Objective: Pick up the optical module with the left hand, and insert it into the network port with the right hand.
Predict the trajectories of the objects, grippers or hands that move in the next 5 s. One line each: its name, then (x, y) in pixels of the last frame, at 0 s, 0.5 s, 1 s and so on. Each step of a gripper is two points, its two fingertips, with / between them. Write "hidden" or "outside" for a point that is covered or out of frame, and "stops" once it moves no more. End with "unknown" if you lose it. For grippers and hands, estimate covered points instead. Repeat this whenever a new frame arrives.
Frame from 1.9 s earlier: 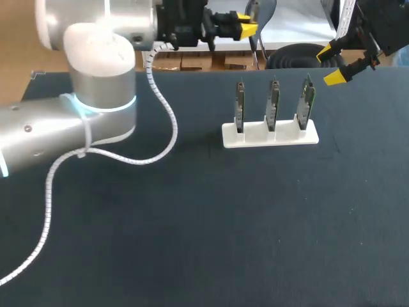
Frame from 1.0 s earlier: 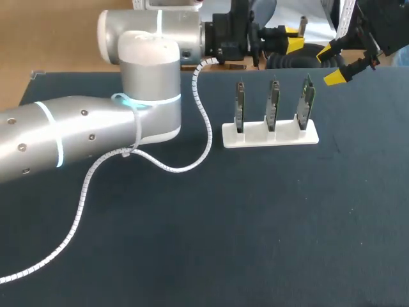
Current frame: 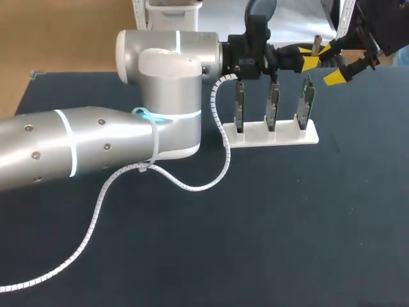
small silver optical module: (316, 48) (316, 53) (316, 55) stops
robot's left gripper: (314, 57)/(315, 60) (314, 62)/(316, 65) (314, 64)/(316, 67) (316, 65)/(317, 68) stops
robot's right gripper: (325, 81)/(319, 60) (325, 81)/(319, 60) (325, 81)/(319, 60) (325, 81)/(319, 60) (325, 81)/(319, 60) (325, 81)/(319, 60) (325, 81)/(319, 60) (325, 74)/(319, 53) (331, 62)/(324, 40) (325, 63)/(317, 41) (321, 64)/(312, 41)

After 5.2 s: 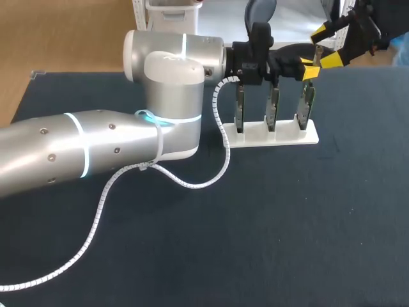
small silver optical module: (317, 58) (317, 58) (316, 59) (317, 61) (317, 63) (318, 64) (318, 64) (317, 66) (317, 70) (316, 74) (314, 75)
robot's left gripper: (315, 68)/(317, 71) (315, 68)/(317, 71) (314, 66)/(317, 72) (295, 68)/(304, 87) (294, 72)/(302, 95) (295, 73)/(303, 96) (297, 76)/(304, 98) stops
robot's right gripper: (321, 63)/(311, 41) (317, 56)/(315, 49) (316, 56)/(315, 52) (317, 54)/(316, 50) (318, 56)/(316, 52) (319, 57)/(317, 53) (319, 57)/(318, 54) (319, 61)/(317, 57) (314, 65)/(312, 61) (315, 68)/(314, 64) (313, 70)/(312, 66)

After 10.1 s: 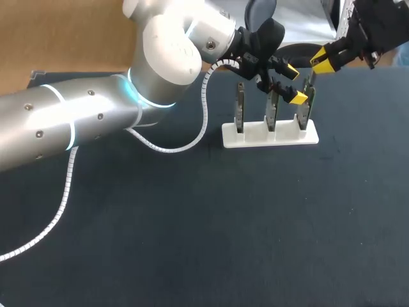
small silver optical module: (313, 75) (313, 77) (313, 76) (313, 78) (312, 80) (311, 81) (312, 81) (312, 82) (312, 83) (311, 85) (309, 88)
robot's right gripper: (314, 68)/(312, 64) (313, 70)/(312, 66) (313, 69)/(312, 65) (314, 72)/(312, 67) (313, 73)/(312, 69) (317, 72)/(311, 51) (318, 63)/(313, 48) (314, 61)/(314, 60) (312, 66)/(312, 66) (311, 74)/(311, 73) (311, 78)/(310, 78)

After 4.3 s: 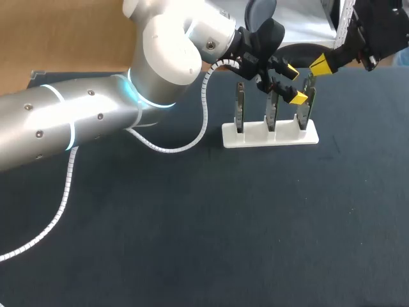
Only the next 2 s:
robot's left gripper: (296, 77)/(303, 99) (296, 77)/(303, 99) (296, 77)/(303, 99) (296, 77)/(303, 99) (297, 69)/(305, 91)
robot's right gripper: (312, 71)/(312, 71) (311, 77)/(311, 77) (309, 79)/(309, 79) (308, 79)/(308, 79) (310, 68)/(310, 68)

